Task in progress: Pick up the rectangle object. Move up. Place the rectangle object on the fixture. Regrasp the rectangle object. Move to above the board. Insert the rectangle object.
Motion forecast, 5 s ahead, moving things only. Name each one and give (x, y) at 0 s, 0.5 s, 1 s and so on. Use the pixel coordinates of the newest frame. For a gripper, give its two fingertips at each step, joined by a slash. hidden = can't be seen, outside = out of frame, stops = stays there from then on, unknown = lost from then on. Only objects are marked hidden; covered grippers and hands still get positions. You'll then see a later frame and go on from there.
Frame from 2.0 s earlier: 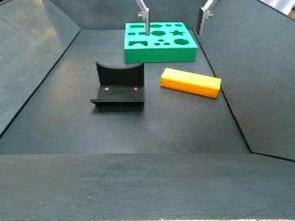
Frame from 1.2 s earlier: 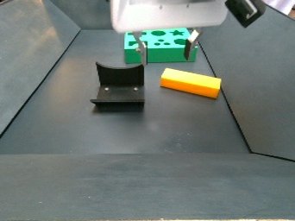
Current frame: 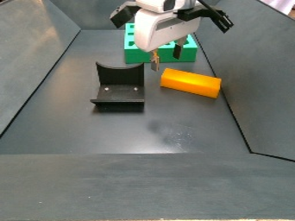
yellow rectangular block: (191, 83) (191, 83) (191, 83) (191, 83) (191, 83) (190, 85) (190, 86) (190, 84) (191, 73) (194, 59) (197, 41)
gripper: (156, 69)/(174, 59) (161, 70)/(174, 58) (157, 75)/(170, 62) (161, 82)/(173, 69) (163, 85)/(175, 71) (167, 82)/(173, 75) (167, 82)/(173, 75) (168, 79)/(173, 73) (168, 68)/(174, 62) (169, 54)/(175, 49) (172, 31)/(178, 26)

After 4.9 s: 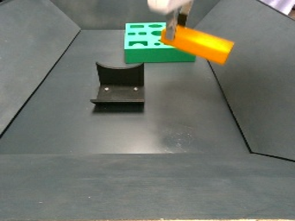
yellow rectangular block: (197, 44) (194, 28) (170, 28) (147, 28) (130, 30) (124, 35) (124, 36) (124, 34) (124, 48) (122, 67) (120, 69)
gripper: (171, 36)/(178, 31) (167, 19)/(176, 16) (148, 17)/(162, 16) (132, 16)/(148, 16) (119, 17)/(136, 18) (111, 16)/(128, 17) (113, 14)/(129, 14) (113, 12)/(130, 12) (115, 26)/(130, 26) (115, 48)/(129, 48) (104, 44)/(137, 43)

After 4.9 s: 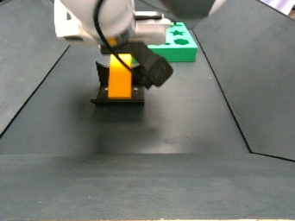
gripper: (106, 49)/(137, 49) (101, 23)/(136, 22) outside outside outside outside outside outside outside (97, 10)/(135, 7) (100, 40)/(135, 38)

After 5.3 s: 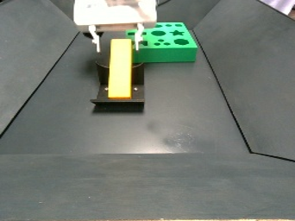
yellow rectangular block: (120, 69) (110, 48) (99, 28) (91, 12) hidden hidden hidden hidden (152, 1) (142, 1) (138, 1)
gripper: (103, 53)/(135, 52) (105, 42)/(121, 42) (95, 12)/(113, 13) outside outside outside outside outside outside outside outside

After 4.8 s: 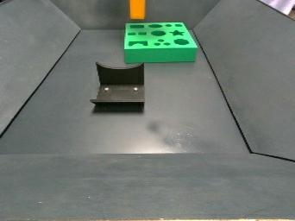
yellow rectangular block: (137, 1) (139, 1) (137, 1) (137, 2) (138, 4) (138, 5) (137, 5) (136, 6) (136, 6) (136, 6) (142, 8)

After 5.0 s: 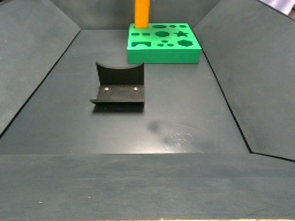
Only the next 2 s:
yellow rectangular block: (142, 8) (142, 15) (144, 16) stops
gripper: outside (136, 6)/(146, 7) (138, 8)/(148, 9) stops

